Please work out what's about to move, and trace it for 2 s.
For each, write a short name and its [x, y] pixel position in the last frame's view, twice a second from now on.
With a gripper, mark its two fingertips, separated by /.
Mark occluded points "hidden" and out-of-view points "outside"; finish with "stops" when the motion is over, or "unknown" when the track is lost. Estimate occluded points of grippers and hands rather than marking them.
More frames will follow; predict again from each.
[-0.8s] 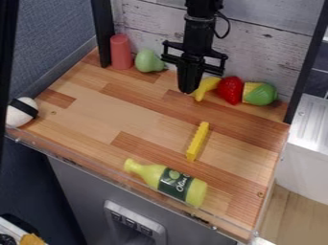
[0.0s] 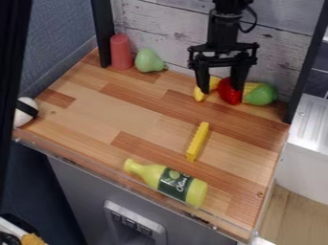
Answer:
robot gripper: [205, 93]/[236, 89] [221, 99]/[250, 92] [232, 107]/[258, 99] [236, 116]/[255, 111] [239, 122]/[253, 118]

